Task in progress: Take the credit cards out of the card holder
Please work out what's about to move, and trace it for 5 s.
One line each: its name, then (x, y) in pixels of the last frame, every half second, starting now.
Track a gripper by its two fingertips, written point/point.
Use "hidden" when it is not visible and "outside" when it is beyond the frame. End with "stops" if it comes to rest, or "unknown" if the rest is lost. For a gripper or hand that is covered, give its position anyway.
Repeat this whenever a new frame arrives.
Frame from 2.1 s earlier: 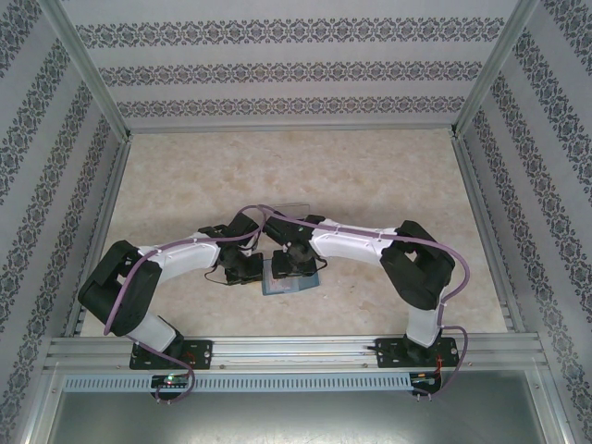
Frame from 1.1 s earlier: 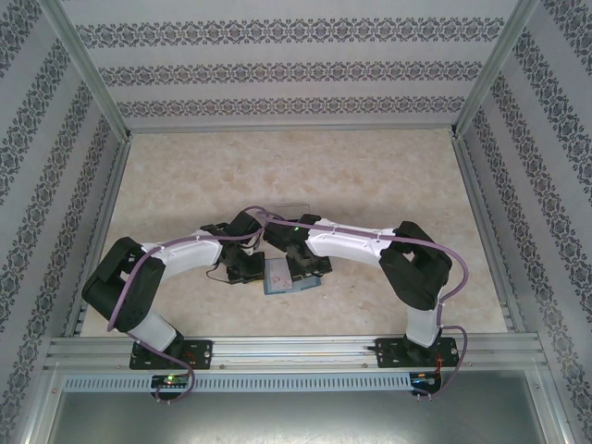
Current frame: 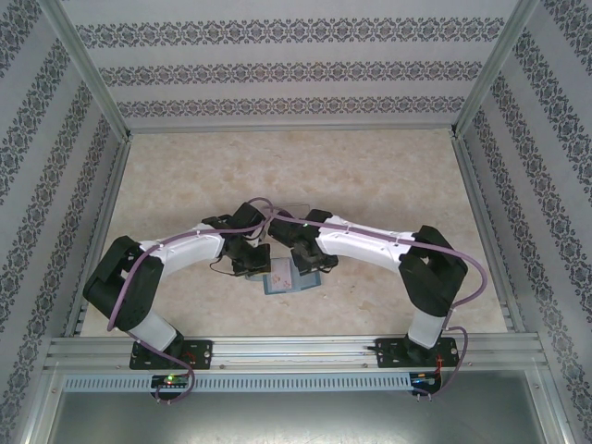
robot's right gripper: (310, 267)/(325, 262) (294, 268)/(299, 268) (280, 270)/(286, 270) (280, 270)/(288, 271) (285, 271)/(292, 272) (289, 271)/(292, 271) (286, 272)/(290, 272) (287, 270)/(295, 271) (288, 266)/(296, 266) (291, 268)/(298, 268) (291, 269)/(297, 271)

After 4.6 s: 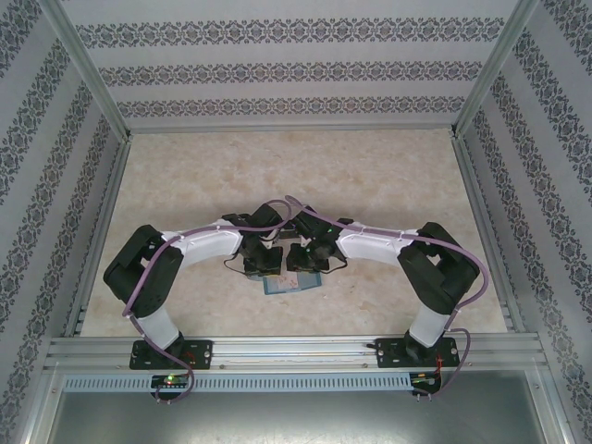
white card with red pattern: (287, 274) (287, 274) (287, 273) (292, 272) (299, 271) (299, 271) (297, 272) (297, 268) (298, 252) (298, 235) (297, 217)
robot's left gripper: (276, 275)/(276, 275) (276, 275)/(276, 275) (276, 275)/(276, 275) (276, 275)/(276, 275) (275, 274)/(275, 274) (275, 274)/(275, 274) (275, 274)/(275, 274) (270, 272)/(270, 272) (266, 271)/(266, 271) (262, 273)/(262, 273) (251, 273)/(251, 273)
robot's right gripper: (291, 268)/(299, 269) (291, 270)/(296, 271) (291, 268)/(293, 268) (297, 267)/(298, 267) (307, 265)/(308, 265) (301, 264)/(303, 264) (300, 266)/(303, 266) (301, 267)/(302, 267) (301, 254)/(301, 254) (302, 239)/(302, 239) (301, 227)/(301, 227)

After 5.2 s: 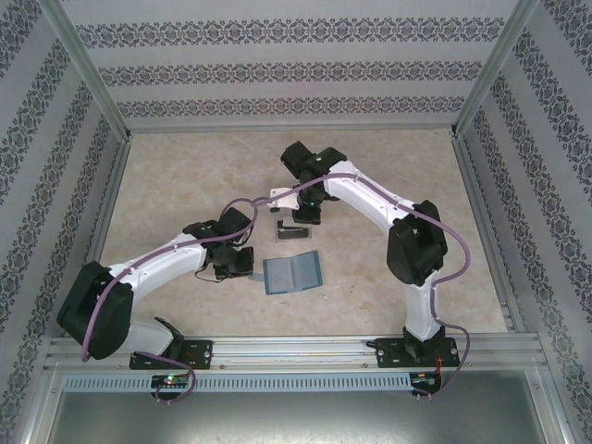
robot's right gripper: (300, 220)/(300, 220) (294, 204)/(294, 204) (294, 206)/(294, 206) (293, 216)/(293, 215) (295, 212)/(295, 208) (293, 214)/(293, 209) (293, 216)/(293, 211) (293, 218)/(293, 216) (294, 216)/(294, 215) (294, 211)/(294, 207) (296, 208)/(297, 202)

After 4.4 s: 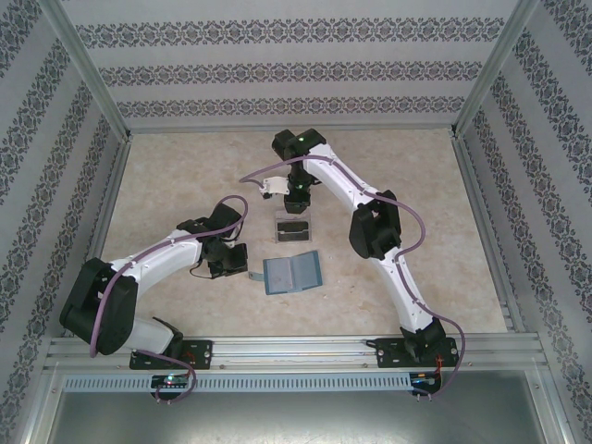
robot's left gripper: (243, 270)/(243, 270) (244, 268)/(245, 268) (255, 260)/(256, 260) (266, 261)/(267, 261) (264, 267)/(264, 267) (260, 277)/(260, 277) stops
robot's right gripper: (294, 212)/(294, 207) (296, 208)/(296, 203) (298, 208)/(299, 203) (291, 229)/(293, 227) (292, 249)/(295, 249) (275, 262)/(280, 263) (269, 274)/(277, 275) (278, 274)/(293, 273) (293, 272)/(311, 267) (301, 272)/(319, 266) (302, 273)/(320, 268)

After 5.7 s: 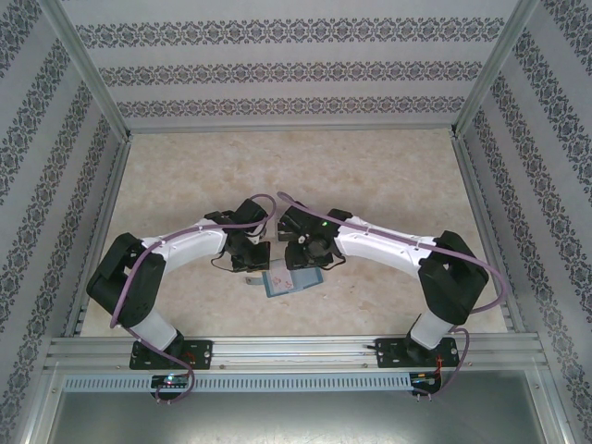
robot's left gripper: (266, 269)/(266, 269) (270, 272)/(270, 272) (268, 277)/(268, 277) (268, 277)/(268, 277) (268, 276)/(268, 276) (273, 275)/(273, 275) stops
robot's right gripper: (293, 263)/(309, 262) (283, 269)/(289, 269) (281, 273)/(288, 273) (282, 273)/(290, 274) (283, 273)/(292, 273) (283, 270)/(292, 270) (286, 272)/(295, 272) (286, 272)/(294, 273) (288, 272)/(292, 273) stops

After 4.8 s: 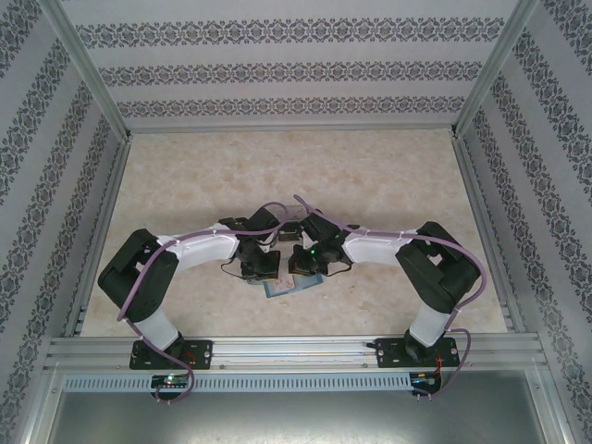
white card with red pattern: (285, 276) (290, 274) (296, 271) (297, 271) (294, 271) (293, 271) (298, 267) (302, 258) (304, 228) (303, 207) (299, 201)
robot's left gripper: (274, 278)/(274, 278) (273, 278)/(273, 278) (273, 278)/(273, 278) (272, 278)/(272, 278) (272, 278)/(272, 278) (271, 277)/(271, 277) (272, 277)/(272, 277) (271, 276)/(271, 276) (270, 274)/(270, 274) (266, 268)/(266, 268) (251, 262)/(251, 262)
robot's right gripper: (290, 272)/(291, 272) (298, 269)/(298, 269) (305, 265)/(305, 265) (303, 265)/(303, 265) (293, 270)/(295, 269) (296, 269)/(296, 269) (304, 269)/(304, 269) (304, 255)/(305, 255) (308, 228)/(308, 228) (305, 212)/(305, 212) (297, 206)/(297, 206)

